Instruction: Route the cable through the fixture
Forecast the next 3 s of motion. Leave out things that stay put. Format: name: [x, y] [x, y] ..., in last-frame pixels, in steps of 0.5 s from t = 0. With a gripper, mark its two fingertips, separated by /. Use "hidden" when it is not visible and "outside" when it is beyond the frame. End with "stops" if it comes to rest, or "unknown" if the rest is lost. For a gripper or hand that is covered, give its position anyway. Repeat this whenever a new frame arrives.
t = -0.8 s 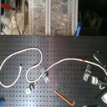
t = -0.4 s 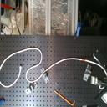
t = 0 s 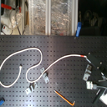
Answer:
white cable with red band: [43, 66] [42, 65] [41, 63] [40, 63] [39, 62] stops
robot's right gripper: [100, 76]/[101, 75] [96, 74]/[97, 73] [90, 70]/[90, 68] [83, 69]/[83, 68] [79, 70]/[80, 69] [78, 71]/[78, 70] [79, 72]/[79, 71]

